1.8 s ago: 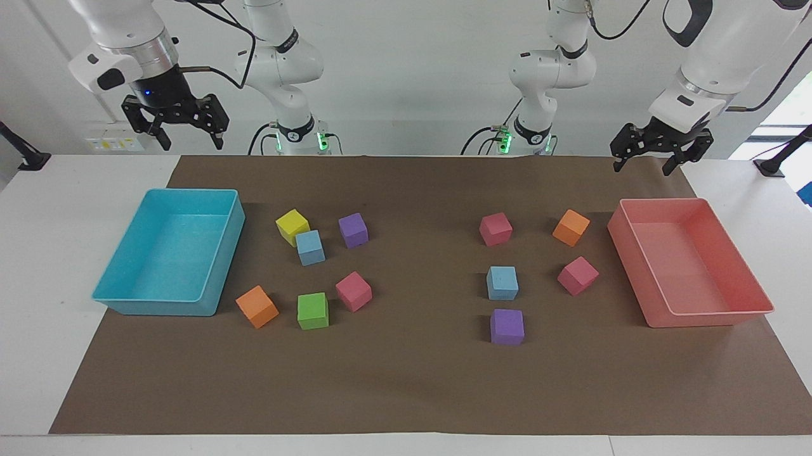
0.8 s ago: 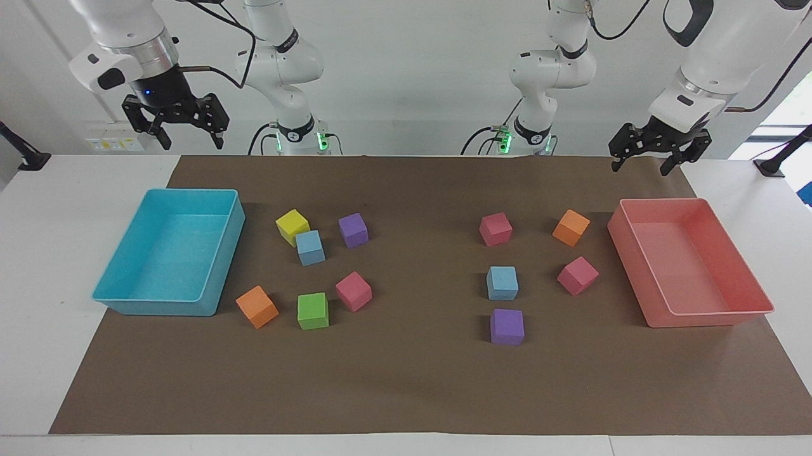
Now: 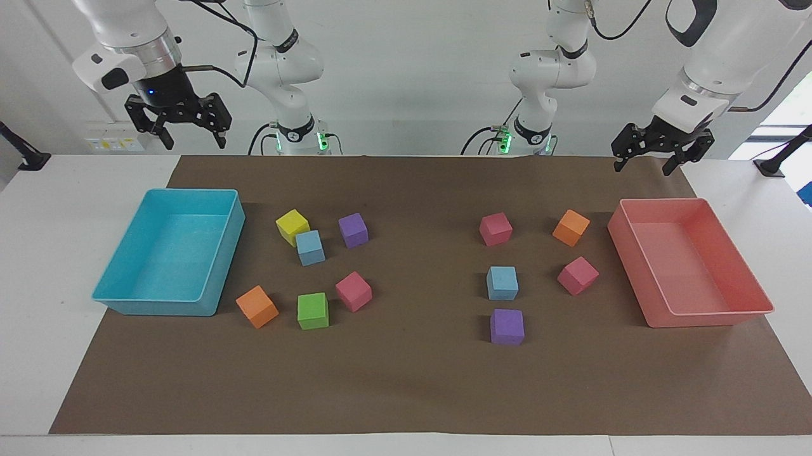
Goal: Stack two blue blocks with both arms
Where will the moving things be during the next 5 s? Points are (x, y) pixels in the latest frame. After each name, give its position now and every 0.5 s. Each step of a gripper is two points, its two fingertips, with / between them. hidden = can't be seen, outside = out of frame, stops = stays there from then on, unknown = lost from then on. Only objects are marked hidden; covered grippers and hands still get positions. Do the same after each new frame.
blue block: (310, 247) (310, 247) (310, 247) (310, 247) (310, 247) (310, 247) (310, 248) (309, 249) (307, 241) (330, 236) (372, 237)
robot's right gripper: (172, 146)/(220, 145) (213, 183)/(259, 179) (251, 218)/(293, 211) (273, 243)/(310, 233) (285, 252)/(320, 241) (293, 260)/(325, 247) (293, 259)/(325, 246) (299, 259)/(319, 251) (295, 248)/(317, 242) (311, 240)/(334, 234) (362, 245)/(385, 240)

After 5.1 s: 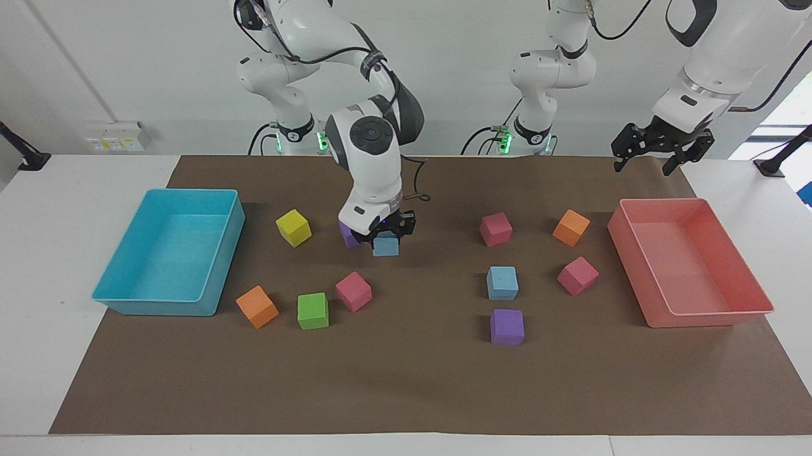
blue block: (386, 239) (422, 251) stops
robot's right gripper: (375, 247)/(397, 243) (410, 258)/(432, 255) (419, 262)/(440, 259) (419, 262)/(439, 259) (418, 262)/(437, 258) (416, 262)/(437, 257) (411, 259)/(444, 252) (385, 242)/(423, 236) (371, 247)/(405, 235) (386, 249)/(412, 236) (404, 245)/(405, 245)

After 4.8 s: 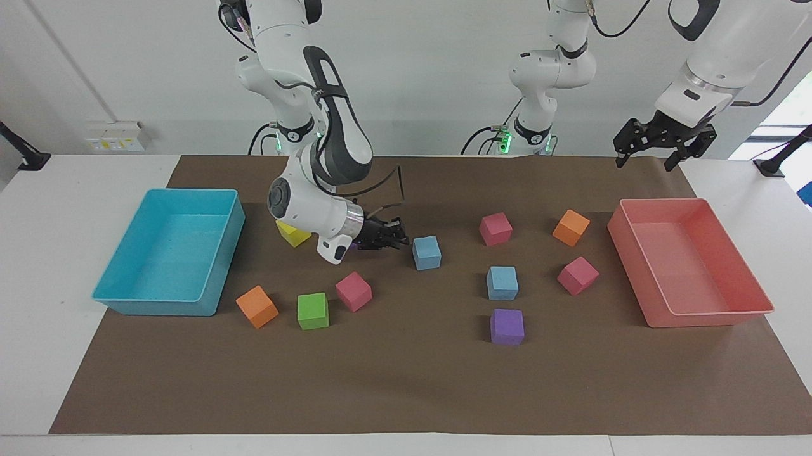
blue block: (502, 282) (502, 282) (502, 282) (502, 282) (502, 282) (504, 281) (481, 263) (448, 244) (434, 241) (431, 241) (428, 238)
robot's left gripper: (621, 164)/(666, 167) (592, 192)/(640, 198) (524, 245)/(566, 252) (488, 271)/(525, 276) (483, 281)/(517, 285) (490, 284)/(511, 286) (474, 263)/(496, 262) (432, 244)/(453, 241) (422, 243)/(443, 240) stops

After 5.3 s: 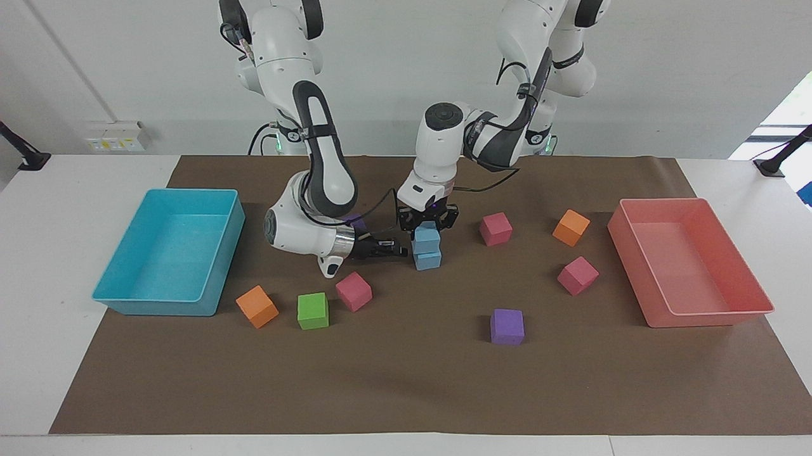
robot's left gripper: (413, 239)/(434, 238) (414, 239)/(435, 238) (415, 240)/(436, 238) (415, 240)/(437, 238) (409, 238)/(443, 235) (439, 224)/(476, 223) (542, 205)/(585, 209) (603, 166)/(652, 171) (606, 154)/(655, 159) (608, 160)/(654, 166) (607, 161)/(653, 166)
robot's right gripper: (405, 254)/(405, 254) (405, 254)/(406, 254) (405, 254)/(406, 254) (405, 254)/(406, 254) (406, 254)/(406, 254) (406, 254)/(406, 254) (402, 252)/(403, 252) (374, 250)/(381, 248) (317, 247)/(350, 239) (263, 227)/(300, 225) (224, 212)/(260, 218)

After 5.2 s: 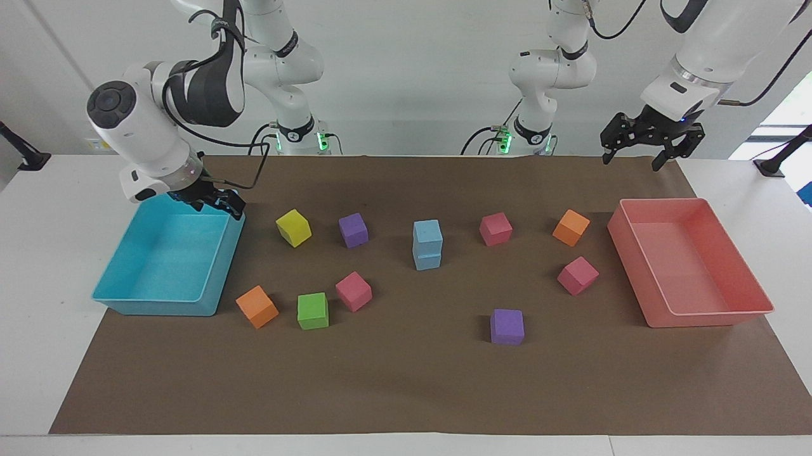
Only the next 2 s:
robot's right gripper: (202, 208)/(238, 216) (180, 192)/(218, 200) (150, 171)/(197, 174) (150, 159)/(200, 160) (169, 161)/(217, 161)

